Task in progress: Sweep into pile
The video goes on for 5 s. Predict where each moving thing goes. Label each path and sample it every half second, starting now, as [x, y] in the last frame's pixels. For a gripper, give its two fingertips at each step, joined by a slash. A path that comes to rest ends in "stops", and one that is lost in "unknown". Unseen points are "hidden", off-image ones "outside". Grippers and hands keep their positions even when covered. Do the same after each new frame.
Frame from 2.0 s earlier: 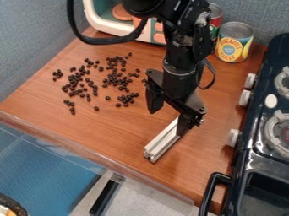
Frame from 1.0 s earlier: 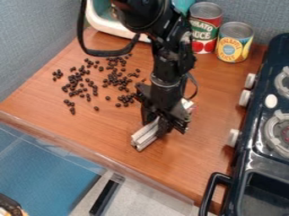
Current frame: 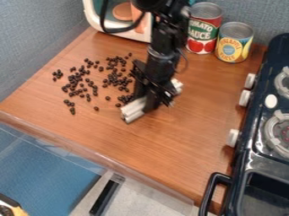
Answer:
silver aluminum bar: [152, 100] [130, 88] [112, 77] [106, 67] [105, 63] [104, 62] [103, 61] [107, 64] [110, 74] [104, 90] [98, 102]
black beans: [100, 81] [95, 77] [90, 72] [88, 69] stops
black robot gripper: [137, 102]/[148, 112] [117, 90]/[125, 98] [99, 78]/[107, 86] [94, 68]/[103, 76] [93, 64]/[102, 71] [92, 64]/[101, 71] [91, 64]/[100, 70] [95, 68]/[104, 74] [97, 80]/[105, 87] [91, 94]/[97, 102] [86, 105]/[91, 114]

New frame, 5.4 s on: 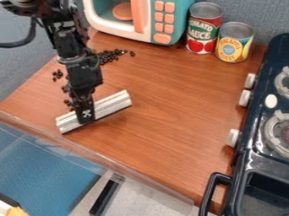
silver aluminum bar: [94, 112] [94, 104] [93, 97] [91, 85] [86, 72] [84, 70] [78, 70] [81, 59] [76, 78] [69, 84] [67, 75]
black beans: [88, 69] [88, 69] [88, 68] [87, 67] [86, 64] stops
black robot gripper: [82, 114]/[86, 123] [84, 106]/[87, 115] [85, 97]/[88, 106] [82, 85]/[85, 94] [78, 74]/[82, 82] [76, 70]/[80, 78] [69, 72]/[74, 80] [71, 61]/[77, 68] [66, 79]/[70, 87] [61, 85]/[64, 94] [59, 76]/[63, 84]

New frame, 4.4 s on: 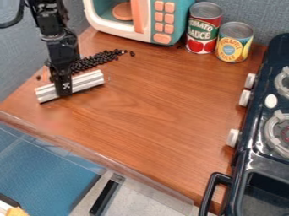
silver aluminum bar: [70, 87] [68, 76] [67, 72] [72, 70] [90, 62] [123, 80] [140, 83] [134, 73] [134, 71] [129, 63] [126, 60]
black robot gripper: [61, 87]/[65, 96] [59, 77]/[63, 85] [58, 73]/[63, 80] [63, 72]/[68, 79] [80, 65]/[85, 72] [109, 82]/[119, 91] [126, 85]/[138, 93] [122, 76]/[133, 82] [121, 74]/[133, 79] [119, 67]/[132, 71] [117, 65]/[131, 68]

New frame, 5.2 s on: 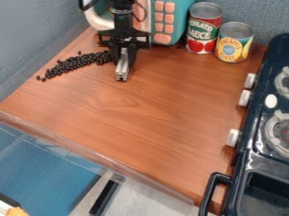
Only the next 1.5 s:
silver aluminum bar: [124, 59] [113, 59] [99, 58] [93, 59]
black beans: [80, 62] [77, 62] [71, 63] [68, 64]
black robot gripper: [116, 65]/[130, 67] [105, 66]/[120, 67] [92, 67]/[106, 67] [86, 68]/[100, 67]

